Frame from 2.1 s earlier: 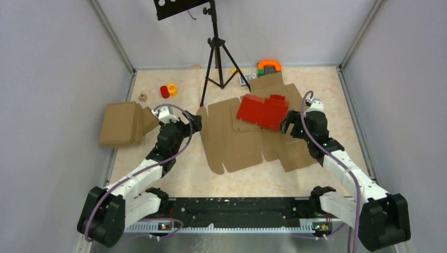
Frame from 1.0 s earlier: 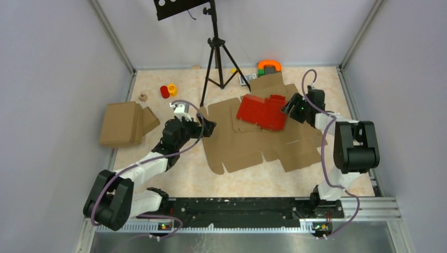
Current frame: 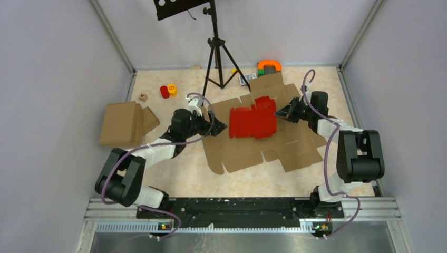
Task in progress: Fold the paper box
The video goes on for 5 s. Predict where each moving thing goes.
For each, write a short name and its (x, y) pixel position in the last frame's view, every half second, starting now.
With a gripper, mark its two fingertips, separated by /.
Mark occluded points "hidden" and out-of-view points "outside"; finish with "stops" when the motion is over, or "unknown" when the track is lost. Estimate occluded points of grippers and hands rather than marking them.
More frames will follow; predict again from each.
red paper box: (254, 120) (248, 139) (251, 135) (253, 128) (249, 130) (244, 133) (242, 139) (241, 139) (241, 137) (241, 134) (243, 134)
robot's left gripper: (214, 124)/(226, 125) (223, 134)/(228, 133) (229, 133)/(233, 133) (217, 122)/(225, 123) (228, 123)/(229, 124) (230, 124)/(230, 124) (230, 129)/(230, 129) (229, 129)/(229, 129) (229, 128)/(229, 128) (228, 124)/(228, 124) (233, 128)/(233, 128)
robot's right gripper: (275, 114)/(275, 114) (268, 134)/(270, 136) (266, 134)/(266, 134) (269, 119)/(269, 119) (266, 122)/(266, 122) (261, 128)/(264, 127) (263, 140)/(271, 139) (259, 139)/(267, 139) (259, 136)/(259, 136) (256, 130)/(256, 130) (261, 129)/(261, 129)

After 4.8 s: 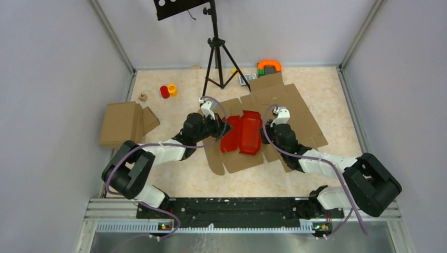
red paper box: (242, 133) (246, 138) (249, 142) (250, 140) (247, 135) (241, 131) (242, 135) (245, 138) (242, 134) (238, 130) (238, 130)
robot's left gripper: (232, 127)/(232, 127) (236, 134)/(236, 134) (239, 141)/(239, 141) (241, 142)/(241, 142) (236, 134)/(236, 134) (233, 132)/(233, 132) (236, 134)/(236, 134) (240, 137)/(240, 137) (236, 135)/(236, 135) (231, 128)/(231, 128) (231, 131)/(231, 131)
robot's right gripper: (260, 128)/(260, 128) (264, 132)/(264, 132) (266, 137)/(266, 137) (265, 135)/(265, 135) (260, 126)/(260, 126) (253, 124)/(253, 124) (255, 127)/(255, 127) (258, 129)/(258, 129) (256, 130)/(256, 130) (251, 122)/(251, 122) (250, 125)/(251, 124)

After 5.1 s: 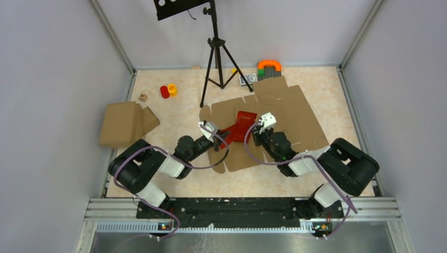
robot's right gripper: (250, 127)/(252, 126) (250, 127)/(251, 126) (252, 125)/(252, 125) (252, 126)/(252, 126) (250, 130)/(252, 130) (245, 139)/(253, 132) (244, 144)/(253, 136) (243, 144)/(251, 137) (246, 141)/(251, 137) (248, 138)/(252, 136) (248, 134)/(252, 133)

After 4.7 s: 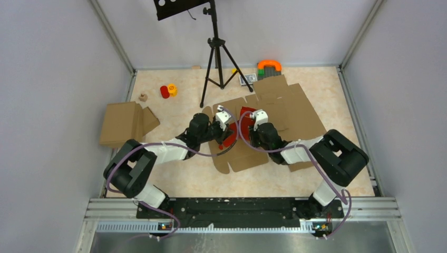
red paper box: (239, 127) (237, 129) (237, 129) (237, 130) (237, 130) (237, 130) (238, 132) (241, 135) (243, 137) stops
robot's right gripper: (248, 135)/(252, 134) (247, 133)/(252, 131) (247, 134)/(253, 132) (246, 135)/(253, 132) (244, 135)/(252, 132) (244, 134)/(253, 132) (243, 138)/(255, 134) (248, 131)/(263, 126) (251, 123)/(264, 114) (250, 129)/(257, 121) (254, 125)/(256, 124)

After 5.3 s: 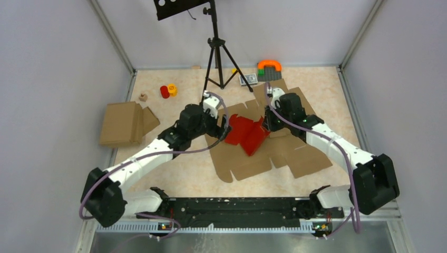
red paper box: (248, 134) (250, 139) (247, 147) (244, 147) (243, 146) (241, 146) stops
robot's left gripper: (217, 120)/(232, 128) (209, 144)/(224, 144) (222, 158)/(234, 157) (224, 159)/(229, 159) (229, 158)/(229, 158) (223, 156)/(224, 156) stops
robot's right gripper: (263, 124)/(264, 123) (268, 139)/(269, 139) (260, 149)/(263, 149) (259, 149)/(262, 149) (258, 150)/(261, 150) (259, 151)/(261, 151) (259, 155)/(267, 155) (255, 159)/(257, 159) (247, 157)/(248, 157) (242, 157)/(249, 156) (242, 156)/(250, 155)

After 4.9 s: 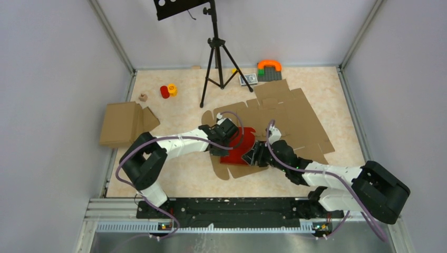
robot's right gripper: (242, 156)/(250, 156) (243, 155)/(250, 155) (244, 148)/(252, 149) (254, 143)/(259, 145) (271, 144)/(275, 146) (261, 153)/(267, 154) (254, 152)/(259, 152) (249, 150)/(254, 151) (246, 151)/(255, 153) (258, 147)/(262, 148) (266, 146)/(271, 148)

